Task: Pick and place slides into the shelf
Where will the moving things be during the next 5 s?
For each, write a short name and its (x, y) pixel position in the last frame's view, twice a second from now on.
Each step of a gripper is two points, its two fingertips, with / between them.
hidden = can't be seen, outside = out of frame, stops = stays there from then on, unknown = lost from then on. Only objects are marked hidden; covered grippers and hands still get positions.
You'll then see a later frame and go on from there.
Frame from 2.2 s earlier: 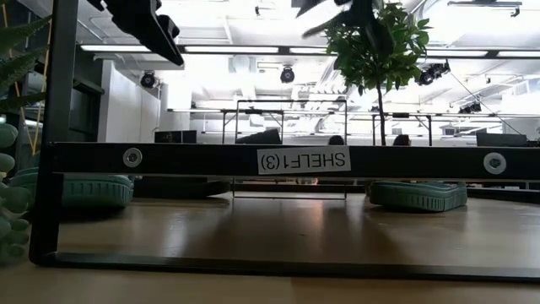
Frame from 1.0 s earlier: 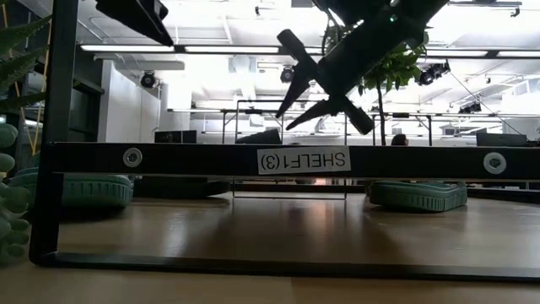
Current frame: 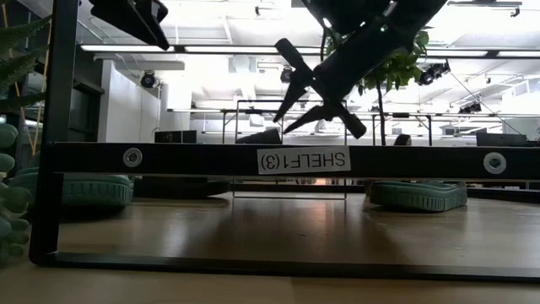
black slide sandal: (283, 146) (282, 146) (282, 147) (286, 144) (291, 140) (295, 139) (296, 142) (299, 144) (306, 144) stops
robot's left gripper: (168, 48)/(158, 45) (164, 52)/(153, 48) (165, 51)/(153, 48) (165, 51)/(154, 48) (165, 51)/(154, 48) (164, 51)/(153, 48) (165, 51)/(153, 48) (165, 51)/(153, 48) (160, 56)/(148, 52) (158, 58)/(146, 54) (139, 78)/(129, 73)
robot's right gripper: (273, 124)/(281, 133) (262, 133)/(270, 143) (264, 135)/(265, 136) (262, 119)/(262, 119) (265, 120)/(265, 120) (264, 122)/(264, 122) (263, 122)/(275, 135) (268, 125)/(286, 142) (276, 123)/(295, 140) (285, 114)/(304, 130) (301, 106)/(320, 120)

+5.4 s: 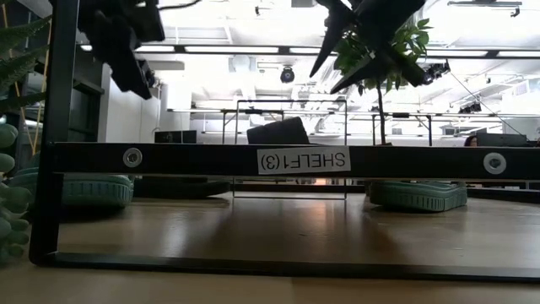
black slide sandal: (175, 182) (175, 182) (175, 182) (175, 182) (175, 182) (177, 180) (173, 164) (168, 120) (168, 76) (172, 55) (176, 35)
robot's left gripper: (152, 97)/(147, 86) (157, 123)/(160, 109) (155, 148)/(161, 136) (159, 166)/(167, 155) (172, 169)/(179, 158) (178, 164)/(181, 159) (184, 143)/(184, 143) (171, 97)/(171, 97) (160, 37)/(160, 37) (126, 38)/(126, 38) (151, 12)/(151, 12)
robot's right gripper: (311, 77)/(329, 92) (309, 70)/(327, 86) (300, 60)/(317, 77) (299, 59)/(316, 76) (299, 60)/(316, 77) (302, 63)/(318, 79) (304, 66)/(321, 82) (305, 68)/(322, 83) (286, 50)/(301, 69) outside/(287, 20) outside/(279, 12)

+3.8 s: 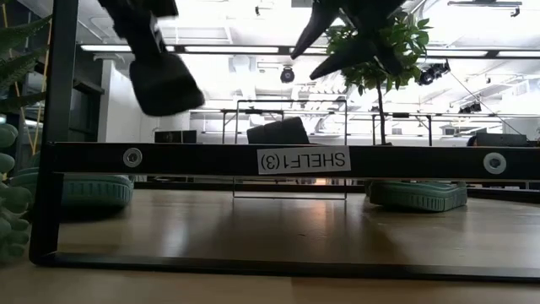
black slide sandal: (166, 84) (170, 64) (175, 43) (182, 34) (194, 41) (200, 47) (203, 54) (207, 62) (207, 61) (205, 62) (209, 72)
robot's left gripper: (162, 61)/(162, 60) (138, 30)/(138, 30) (140, 21)/(140, 21) (163, 12)/(163, 12) (170, 29)/(170, 29) (173, 37)/(173, 37) (178, 43)/(178, 43) (180, 51)/(180, 51) (180, 51)/(180, 51) (184, 53)/(182, 53) (189, 54)/(182, 53)
robot's right gripper: (292, 59)/(308, 77) (288, 20)/(299, 39) outside/(282, 17) outside/(277, 6) outside/(275, 1) outside/(268, 10) outside/(266, 16) outside/(260, 23) outside/(259, 20) (256, 3)/(259, 18) (260, 17)/(263, 27)

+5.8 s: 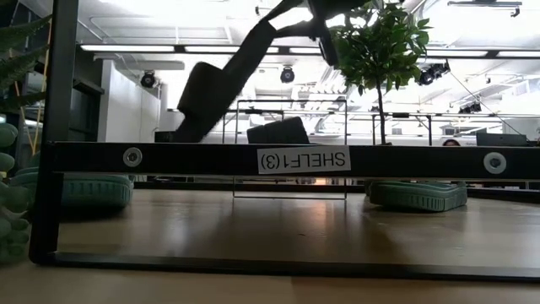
black slide sandal: (219, 85) (239, 63) (275, 50) (277, 71) (279, 93) (277, 113) (283, 125) (290, 135) (298, 145) (299, 150) (297, 152)
robot's right gripper: (261, 23)/(264, 32) (276, 0)/(279, 10) outside (355, 24)/(357, 33) (339, 45)/(342, 54) (329, 75)/(332, 83) (334, 91)/(337, 99) (342, 111)/(347, 118) (356, 133)/(362, 140) (357, 145)/(363, 151) (361, 142)/(368, 149)

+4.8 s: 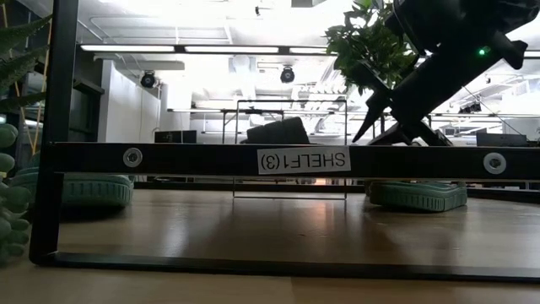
robot's right gripper: (353, 143)/(359, 149) (370, 117)/(376, 123) (404, 73)/(409, 82) (451, 65)/(454, 71) (476, 60)/(480, 68) (473, 84)/(481, 96) (459, 97)/(470, 108) (439, 104)/(449, 114) (424, 123)/(433, 132) (418, 137)/(427, 146) (422, 148)/(430, 157)

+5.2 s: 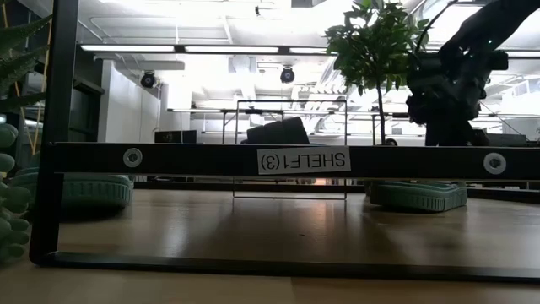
green sandal with dark strap: (418, 187) (415, 187) (413, 187) (411, 187) (408, 187) (418, 184) (440, 173) (460, 148) (470, 112) (478, 65) (481, 30)
robot's right gripper: (428, 152)/(437, 161) (429, 164)/(437, 173) (428, 166)/(436, 177) (427, 172)/(434, 182) (435, 174)/(435, 174) (443, 158)/(444, 158) (468, 135)/(468, 135) (497, 109)/(497, 109) (489, 59)/(489, 59) (499, 18)/(499, 18) outside

